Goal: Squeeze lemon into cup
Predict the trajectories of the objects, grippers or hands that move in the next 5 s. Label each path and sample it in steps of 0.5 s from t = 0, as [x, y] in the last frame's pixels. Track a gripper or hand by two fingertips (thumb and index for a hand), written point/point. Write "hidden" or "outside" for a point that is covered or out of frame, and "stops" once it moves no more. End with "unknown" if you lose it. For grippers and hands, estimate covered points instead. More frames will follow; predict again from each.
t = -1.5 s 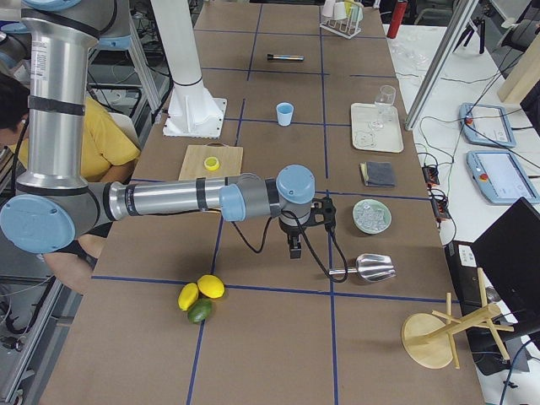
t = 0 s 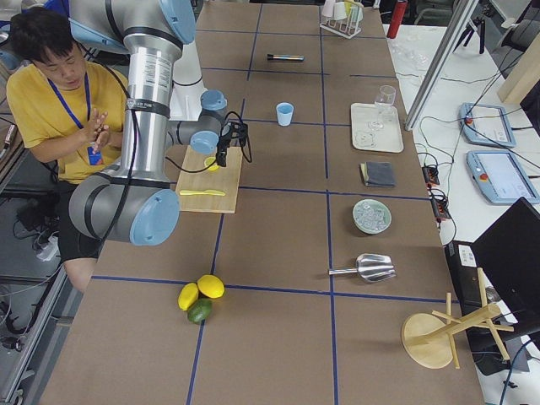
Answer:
yellow lemon slice: [212, 162] [212, 162] [212, 162] [212, 162] [212, 162] [212, 162] [214, 162] [215, 161] [217, 157] [226, 148] [249, 130]
hand on the left: [95, 110]/[106, 114] [99, 125]/[108, 130] [102, 140]/[110, 146] [106, 155]/[112, 162] [102, 161]/[108, 168] [98, 166]/[102, 174] [94, 171]/[95, 182] [89, 176]/[88, 189] [88, 178]/[87, 190] [88, 180]/[87, 191] [90, 182]/[91, 192]
hand on the right: [105, 126]/[94, 141] [106, 135]/[96, 149] [107, 144]/[97, 156] [108, 154]/[98, 164] [105, 156]/[98, 166] [103, 158]/[99, 167] outside outside outside outside outside
robot's right gripper: [227, 148]/[224, 166] [218, 149]/[214, 166] [216, 154]/[212, 170] [214, 155]/[210, 172] [212, 156]/[209, 171] [212, 157]/[209, 171] [213, 158]/[210, 171] [214, 158]/[212, 166] [216, 155]/[214, 163] [223, 148]/[221, 156] [241, 130]/[238, 139]

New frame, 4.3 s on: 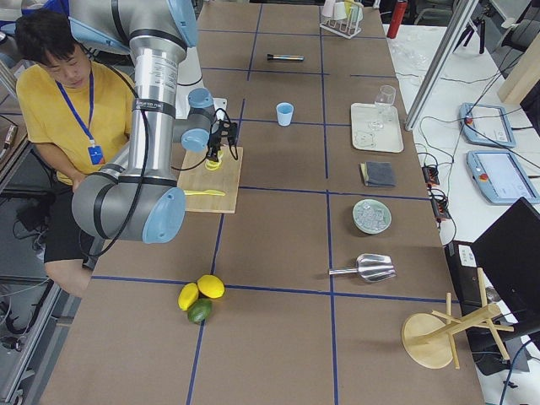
yellow lemon slice: [219, 154] [242, 136] [265, 117] [279, 106] [285, 103] hidden hidden hidden hidden hidden hidden
hand on the left: [87, 179]/[86, 191] [89, 182]/[90, 192] [92, 184]/[94, 193] [94, 187]/[97, 194] stops
robot's left gripper: outside outside outside outside outside outside outside [306, 5]/[301, 10] [300, 29]/[297, 36] [296, 44]/[294, 51] [295, 50]/[293, 57]
robot's right gripper: [220, 151]/[218, 160] [233, 136]/[231, 145] [261, 115]/[258, 124] [281, 103]/[278, 111] [285, 101]/[282, 109] [287, 101]/[282, 110] [287, 96]/[280, 110] [280, 104]/[273, 120] [276, 126]/[270, 142] [275, 133]/[270, 151] [274, 134]/[269, 152]

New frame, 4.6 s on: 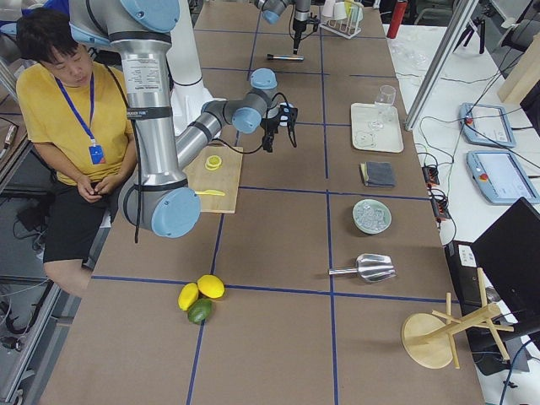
metal muddler with black tip: [285, 57] [285, 57] [285, 57] [285, 57] [286, 57] [288, 54] [291, 50] [294, 58] [297, 66] [298, 74] [294, 82]
robot's left gripper: [295, 46]/[293, 53] [295, 50]/[293, 57] [294, 52]/[292, 59] [293, 54]/[291, 61] [293, 58]/[292, 61] [298, 54]/[296, 57] [300, 45]/[298, 48] [306, 48]/[303, 50] [308, 55]/[304, 56] [307, 64]/[304, 66] [301, 74]/[297, 76]
robot's right gripper: [275, 134]/[270, 151] [274, 134]/[269, 152] [274, 135]/[269, 152] [274, 135]/[269, 152] [274, 134]/[269, 151] [273, 132]/[268, 150] [273, 132]/[268, 150] [273, 134]/[268, 151] [278, 139]/[273, 156] [286, 149]/[282, 168] [292, 156]/[290, 176]

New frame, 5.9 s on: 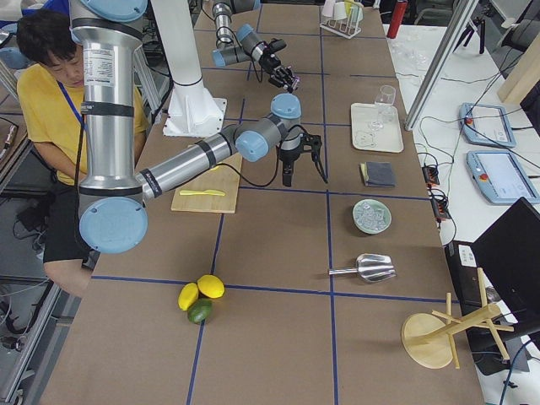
metal muddler with black tip: [288, 96] [287, 97] [287, 98] [297, 78] [303, 59] [300, 52] [295, 49] [293, 52] [292, 54] stops
robot's left gripper: [295, 91]/[291, 93] [295, 94]/[292, 97] [295, 91]/[291, 94] [305, 69]/[300, 72] [314, 52]/[309, 55] [310, 47]/[308, 49] [302, 49]/[302, 52] [299, 53]/[299, 57] stops
robot's right gripper: [290, 165]/[288, 185] [290, 166]/[288, 186] [290, 165]/[288, 186] [290, 165]/[287, 185] [288, 166]/[286, 186] [289, 169]/[286, 190] [289, 176]/[287, 197] [291, 187]/[290, 208] stops

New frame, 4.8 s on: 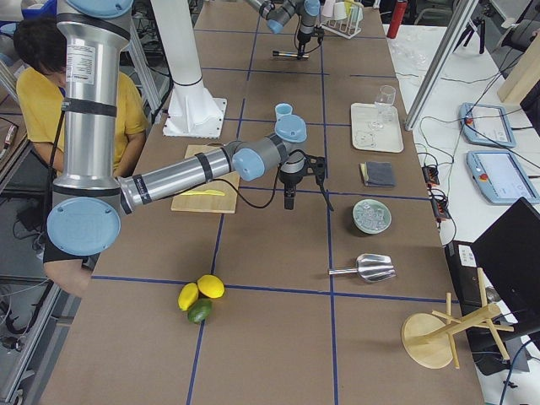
robot's left gripper: [297, 54]/[297, 58] [302, 46]/[300, 57] [317, 14]/[314, 22] outside outside outside/[296, 0] outside/[296, 1] outside outside/[295, 1] stops
robot's right gripper: [291, 186]/[289, 208] [291, 187]/[289, 208] [297, 208]/[298, 232] [294, 245]/[295, 274] [285, 253]/[286, 282] [283, 259]/[284, 288] [283, 258]/[285, 287] [285, 257]/[286, 286] [286, 259]/[284, 288] stops

